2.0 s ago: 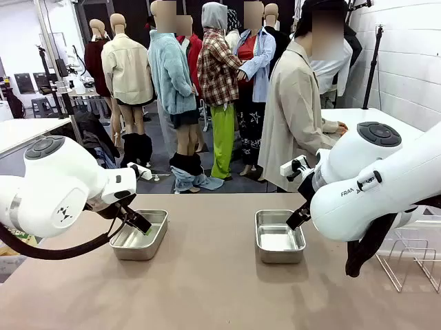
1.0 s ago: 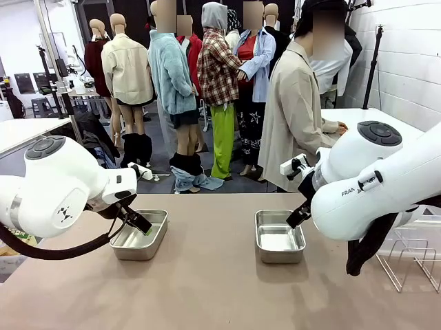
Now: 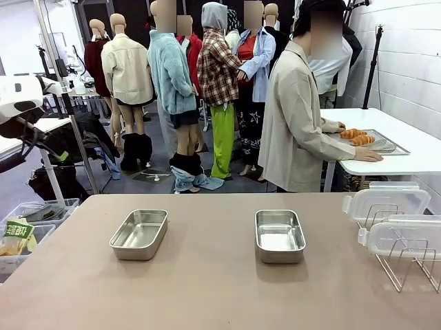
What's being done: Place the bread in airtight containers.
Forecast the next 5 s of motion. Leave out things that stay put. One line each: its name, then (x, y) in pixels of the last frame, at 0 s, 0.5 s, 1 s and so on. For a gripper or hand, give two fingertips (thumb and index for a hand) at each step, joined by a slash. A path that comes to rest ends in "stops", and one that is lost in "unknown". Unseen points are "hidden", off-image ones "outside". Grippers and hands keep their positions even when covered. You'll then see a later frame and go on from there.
croissant: (362, 140) (354, 140) (343, 136) (332, 132) (318, 130) (276, 142) (244, 147) (242, 158) (232, 167) (226, 171) (231, 169)
croissant: (354, 133) (346, 133) (341, 131) (337, 128) (330, 126) (292, 138) (272, 147) (274, 160) (265, 168) (260, 171) (265, 169)
metal baking tray: (365, 142) (358, 142) (347, 139) (336, 136) (324, 135) (280, 145) (252, 151) (249, 162) (240, 172) (235, 176) (240, 174)
metal tongs: (372, 146) (365, 146) (346, 142) (327, 138) (307, 136) (251, 144) (214, 146) (211, 155) (199, 163) (191, 169) (198, 166)
hand on the left: (376, 153)/(383, 158) (367, 154)/(373, 158) (344, 148)/(346, 152) (320, 142)/(319, 147) (296, 138)/(291, 143) (241, 144)/(236, 148) (207, 146)/(202, 151) (203, 152)/(197, 157) (188, 162)/(182, 167) (179, 170)/(173, 175) (186, 167)/(180, 172)
hand on the right: (340, 130)/(345, 129) (333, 130)/(339, 129) (334, 126)/(340, 126) (334, 123)/(341, 124) (332, 120)/(339, 123) (302, 133)/(309, 135) (291, 146)/(298, 149) (298, 162)/(305, 163) (290, 168)/(298, 169) (285, 170)/(292, 170) (290, 169)/(297, 170)

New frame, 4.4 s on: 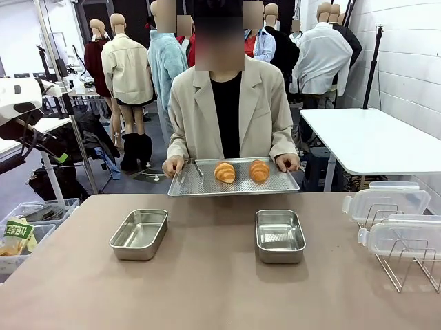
croissant: (225, 172) (230, 170) (235, 167) (240, 165) stops
croissant: (259, 171) (264, 169) (269, 168) (274, 166) stops
metal baking tray: (234, 177) (239, 174) (244, 172) (249, 170) stops
metal tongs: (190, 169) (197, 166) (203, 164) (209, 161) stops
hand on the left: (178, 171)/(172, 175) (184, 168)/(178, 172) (191, 165)/(185, 169) (197, 162)/(191, 166) stops
hand on the right: (284, 170)/(291, 171) (289, 169)/(296, 170) (293, 168)/(301, 170) (298, 166)/(305, 168) (299, 165)/(306, 167) (299, 166)/(306, 168) outside outside outside outside outside
robot's left gripper: (63, 159)/(35, 147) (63, 159)/(35, 147) (79, 152)/(49, 142) (95, 173)/(63, 169) (104, 192)/(73, 192) (109, 202)/(80, 202) (122, 224)/(94, 224) (124, 230)/(97, 229) (125, 237)/(103, 236) (124, 239)/(115, 238) (123, 238)/(122, 238)
robot's right gripper: outside outside (425, 125)/(387, 132) (357, 171)/(325, 181) (352, 196)/(319, 204) (349, 199)/(316, 206) (316, 231)/(287, 237) (313, 236)/(284, 239) (307, 238)/(287, 239) (300, 240)/(295, 240) (299, 239)/(298, 239)

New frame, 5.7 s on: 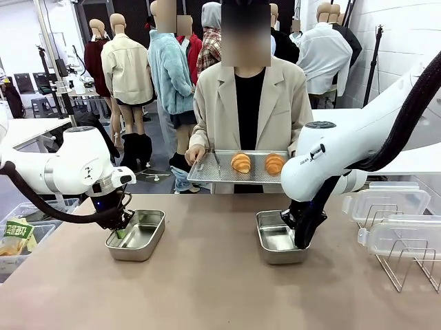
steel container: (136, 235) (141, 228) (144, 217) (147, 206) (150, 196) stops
steel container: (283, 237) (282, 234) (285, 222) (288, 210) (291, 197) stops
croissant: (240, 162) (238, 164) (237, 167) (237, 170) (236, 173) (239, 161) (242, 149) (255, 161) (270, 179) (285, 196) (280, 196)
croissant: (274, 164) (272, 165) (271, 167) (270, 168) (269, 170) (269, 171) (269, 172) (272, 172) (276, 171) (280, 171) (273, 171)
metal baking tray: (247, 167) (245, 168) (244, 172) (243, 175) (243, 178) (243, 179) (243, 179) (244, 180) (246, 180) (248, 180) (244, 179)
metal tongs: (209, 158) (207, 158) (212, 156) (218, 154) (223, 151) (225, 147) (227, 143) (239, 149) (254, 157) (269, 166) (239, 152)
hand on the left: (198, 160)/(192, 164) (196, 160)/(190, 164) (206, 155)/(198, 161) (215, 151)/(205, 157) (224, 146)/(213, 154) (225, 141)/(214, 150) (225, 136)/(216, 145) (237, 140)/(227, 148) (251, 146)/(240, 152) (266, 152)/(254, 156) (235, 144)/(223, 149)
robot's left gripper: (123, 238)/(121, 238) (129, 227)/(128, 227) (135, 195)/(134, 195) stops
robot's right gripper: (299, 239)/(298, 239) (298, 235)/(297, 235) (307, 203)/(305, 202) stops

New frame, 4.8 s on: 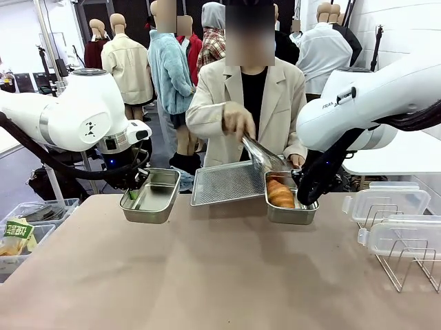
steel container: (291, 197) (291, 197) (291, 197) (291, 197) (291, 201) (288, 217) (285, 230) stops
croissant: (280, 195) (280, 196) (280, 196) (280, 196) (280, 200) (279, 216) (276, 230) stops
croissant: (276, 171) (267, 171) (256, 171) (255, 172) (260, 170) (266, 169) (267, 170) (269, 170) (271, 169) (272, 169) (264, 164)
metal baking tray: (247, 179) (240, 178) (232, 175) (230, 177) (235, 176) (241, 175) stops
metal tongs: (258, 151) (211, 155) (197, 158) (198, 159) (206, 157) (223, 154) (229, 154) (237, 154) (247, 155) (255, 156) (246, 152)
hand on the left: (253, 138)/(240, 140) (209, 153)/(198, 162) (196, 155)/(187, 162) (196, 156)/(187, 164) (205, 153)/(196, 161) (219, 151)/(210, 158) (226, 150)/(217, 159) (232, 149)/(225, 159) (241, 149)/(235, 158) (247, 149)/(243, 158) (239, 146)/(236, 155)
hand on the right: (296, 166)/(302, 165) (291, 168)/(298, 168) (280, 168)/(286, 168) (279, 168)/(286, 169) (285, 167)/(291, 168) (291, 166)/(297, 168) stops
robot's right gripper: (308, 203)/(306, 203) (308, 203)/(306, 203) (308, 203)/(306, 203) (308, 203)/(306, 203) (308, 205)/(306, 205) (306, 223)/(305, 223) (302, 235)/(301, 235) (307, 232)/(297, 231) (322, 210)/(296, 209) (361, 175)/(329, 178) (417, 165)/(381, 168)

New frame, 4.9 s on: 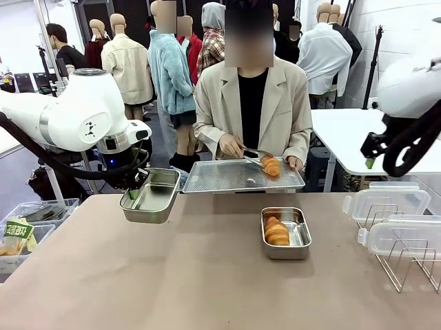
steel container: (150, 196) (150, 196) (150, 196) (150, 196) (150, 196) (150, 196) (150, 196) (147, 201) (142, 223) (138, 237) (137, 236)
croissant: (271, 166) (236, 155) (170, 157) (159, 183) (153, 198) (153, 198) (153, 198) (150, 204) (146, 225) (142, 238) (141, 237)
metal baking tray: (243, 176) (243, 176) (247, 175) (245, 175) (240, 176) (231, 178) (227, 178) (230, 177) (239, 176) (247, 176) (247, 175)
metal tongs: (252, 154) (222, 146) (169, 144) (181, 142) (206, 149) (229, 163) (220, 166) (223, 168) (234, 170) (243, 172) (243, 171)
hand on the left: (245, 148)/(242, 157) (218, 141)/(212, 150) (172, 138)/(160, 146) (181, 136)/(170, 144) (200, 145)/(193, 154) (217, 162)/(214, 170) (207, 165)/(205, 173) (213, 163)/(209, 173) (223, 161)/(218, 171) (219, 161)/(213, 172) (200, 161)/(195, 170)
hand on the right: (292, 168)/(299, 169) (293, 167)/(300, 168) (295, 165)/(302, 167) (294, 166)/(301, 168) (289, 166)/(296, 168) (280, 167)/(287, 169) (275, 168)/(282, 171) (278, 168)/(285, 171) (288, 170)/(294, 172) (296, 171)/(302, 173) (296, 169)/(302, 172)
robot's left gripper: (135, 198)/(134, 198) (135, 198)/(134, 198) (135, 198)/(134, 198) (135, 198)/(134, 198) (135, 198)/(134, 198) (135, 198)/(134, 198) (135, 198)/(134, 198) (134, 201)/(132, 201) (122, 225)/(121, 225) (124, 241)/(122, 241) (127, 237)/(118, 237)
robot's right gripper: (408, 164)/(373, 167) (421, 167)/(386, 170) stops

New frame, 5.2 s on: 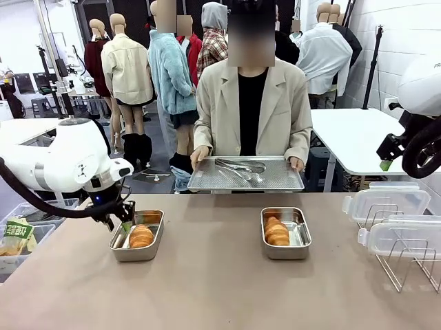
metal baking tray: (246, 173) (245, 166) (281, 149) (315, 138) (339, 135) (359, 135) (362, 139) stops
metal tongs: (240, 168) (234, 163) (274, 145) (309, 135) (339, 135) (361, 134) (366, 137) stops
hand on the left: (200, 160)/(194, 168) (198, 162)/(194, 168) (247, 151)/(244, 157) (295, 142)/(293, 149) (339, 142)/(336, 148) (372, 143)/(368, 149) (373, 147)/(369, 153) (360, 147)/(356, 153) (308, 160)/(303, 164) (241, 178)/(238, 182) (223, 186)/(218, 188)
hand on the right: (294, 167)/(300, 169) (280, 152)/(287, 153) (291, 136)/(298, 138) (307, 124)/(314, 125) (322, 124)/(328, 125) (336, 124)/(341, 124) (342, 124)/(348, 123) (344, 120)/(350, 119) (336, 133)/(341, 133) (317, 151)/(323, 151) (296, 173)/(300, 174)
robot's left gripper: (128, 229)/(114, 229) (96, 200)/(67, 200) (66, 198)/(34, 198) stops

